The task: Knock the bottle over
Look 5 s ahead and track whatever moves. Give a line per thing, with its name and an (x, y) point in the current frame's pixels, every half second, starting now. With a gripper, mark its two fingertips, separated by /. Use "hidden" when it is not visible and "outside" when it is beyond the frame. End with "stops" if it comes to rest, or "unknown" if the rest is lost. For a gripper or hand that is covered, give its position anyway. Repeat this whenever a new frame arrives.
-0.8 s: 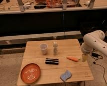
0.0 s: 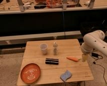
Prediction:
robot's right gripper: (83, 62)/(80, 50) (83, 62)/(80, 50) (82, 61)/(79, 49) (79, 56)/(76, 44) (77, 53)/(73, 42) (74, 52)/(71, 42) (73, 52)/(69, 41) (72, 52)/(68, 41) (71, 51)/(66, 41) (69, 51)/(65, 41) (68, 51)/(64, 41)

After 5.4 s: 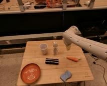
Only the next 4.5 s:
clear bottle with white cap: (55, 49) (55, 49) (55, 49) (55, 49) (55, 49) (55, 49) (55, 49) (55, 49) (54, 48) (53, 48)
robot's right gripper: (68, 51)/(63, 41) (67, 51)/(63, 41) (67, 50)/(62, 41) (66, 49)/(62, 40) (65, 48)/(62, 41) (63, 45)/(63, 44) (62, 45)/(61, 44) (60, 46)/(59, 45) (58, 47)/(57, 46) (57, 47)/(56, 47)

